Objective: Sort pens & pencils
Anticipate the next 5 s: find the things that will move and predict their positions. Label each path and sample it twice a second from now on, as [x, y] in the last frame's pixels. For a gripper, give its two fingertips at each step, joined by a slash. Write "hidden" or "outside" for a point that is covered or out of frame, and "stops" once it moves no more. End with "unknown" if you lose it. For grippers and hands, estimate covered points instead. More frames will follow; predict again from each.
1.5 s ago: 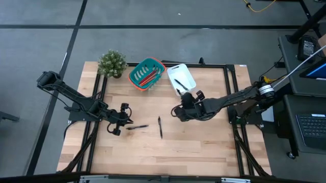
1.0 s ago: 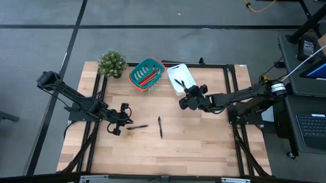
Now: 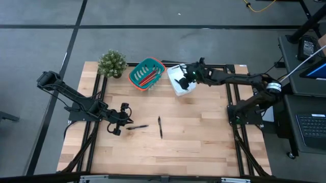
robot's left gripper: [134, 122]/[134, 123] [134, 122]/[134, 122] [134, 122]/[134, 122] [135, 121]/[135, 122] [134, 122]/[134, 123] [139, 122]/[138, 125] [139, 126]/[138, 130] [138, 125]/[138, 129] [136, 126]/[137, 130] stops
robot's right gripper: [184, 75]/[185, 75] [184, 79]/[184, 79] [181, 83]/[183, 81] [178, 79]/[182, 76] [177, 82]/[181, 77] [176, 85]/[179, 80] [176, 86]/[179, 81] [174, 91]/[177, 86] [174, 97]/[176, 91] stops

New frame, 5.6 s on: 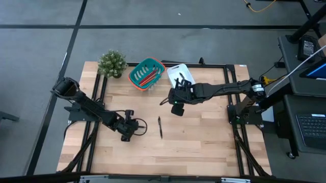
black pen: [135, 127] [140, 119] [149, 113] [153, 108] [155, 108] [156, 109] [156, 109] [156, 109] [155, 110] [155, 115] [155, 117]
robot's left gripper: [136, 126]/[136, 127] [140, 119]/[140, 120] [149, 113]/[149, 114] [153, 108]/[153, 109] [155, 108]/[155, 109] [155, 109]/[155, 110] [156, 108]/[155, 109] [156, 108]/[156, 108] [156, 108]/[156, 110] stops
robot's right gripper: [174, 100]/[176, 94] [174, 114]/[176, 107] [178, 113]/[179, 107] [177, 111]/[178, 105] [163, 110]/[164, 103] [157, 111]/[157, 104] [157, 111]/[157, 104] [157, 109]/[157, 108] stops

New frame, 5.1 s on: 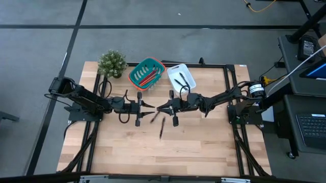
black pen: [155, 117] [153, 112] [153, 112] [153, 112] [153, 112] [153, 112] [154, 112] [153, 110] [155, 108] [157, 103] [158, 98]
robot's left gripper: [155, 108]/[155, 112] [154, 106]/[154, 110] [144, 94]/[145, 98] [135, 93]/[137, 97] [136, 94]/[137, 98] [136, 94]/[137, 98] [136, 95]/[137, 99] [136, 95]/[137, 99] [137, 96]/[138, 100] [138, 99]/[138, 103] [138, 100]/[138, 103]
robot's right gripper: [157, 110]/[157, 109] [159, 113]/[159, 109] [162, 110]/[161, 106] [157, 112]/[156, 108] [156, 113]/[155, 109] [157, 112]/[156, 108] [158, 113]/[157, 109] [158, 112]/[158, 111] [158, 108]/[157, 108] [158, 102]/[158, 101] [162, 101]/[162, 100]

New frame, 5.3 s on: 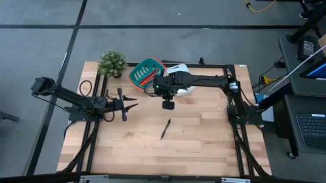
black pen: [159, 96] [168, 90] [176, 85] [183, 77] [183, 78] [181, 76] [180, 78] [180, 82] [179, 85] stops
robot's right gripper: [164, 98]/[164, 97] [171, 91]/[171, 90] [179, 86]/[180, 85] [185, 80]/[185, 79] [185, 81]/[185, 80] [184, 79]/[185, 79] [183, 80]/[183, 80] [183, 83]/[183, 82] [182, 84]/[184, 81] [178, 86]/[180, 83] [169, 89]/[171, 86]

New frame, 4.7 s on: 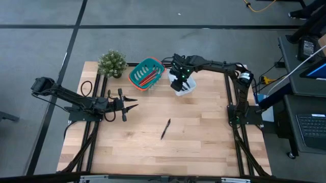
black pen: [166, 129] [166, 129] [166, 129] [166, 129] [166, 129] [166, 129] [166, 129] [165, 128] [164, 126] [162, 121] [160, 117]
robot's right gripper: [175, 87]/[177, 85] [168, 99]/[168, 94] [166, 120]/[165, 115] [170, 129]/[168, 125] [166, 129]/[163, 124] [166, 130]/[164, 126] [169, 132]/[167, 128] [168, 130]/[167, 129] [164, 129]/[164, 129] [161, 122]/[161, 121] [161, 118]/[161, 117]

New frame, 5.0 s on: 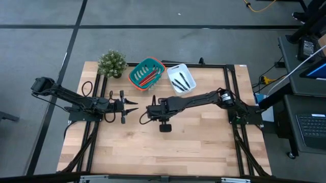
black pen: [160, 117] hidden hidden hidden [178, 79] [180, 79] [182, 80] [181, 82] [181, 82] [181, 82] hidden
robot's left gripper: [138, 104]/[139, 108] [138, 104]/[139, 108] [138, 105]/[138, 109] [138, 105]/[138, 109] [138, 105]/[138, 109] [138, 105]/[138, 109] [138, 105]/[138, 109] [138, 105]/[138, 109] [138, 105]/[138, 109] [137, 110]/[137, 114] [130, 111]/[129, 116]
robot's right gripper: [161, 118]/[161, 117] [161, 107]/[161, 106] [164, 98]/[164, 97] [166, 90]/[166, 89] [173, 79]/[174, 78] [179, 73]/[179, 73] [179, 81]/[179, 81] [180, 84]/[181, 82] [179, 85]/[182, 81] [185, 88]/[188, 85] [184, 92]/[187, 88]

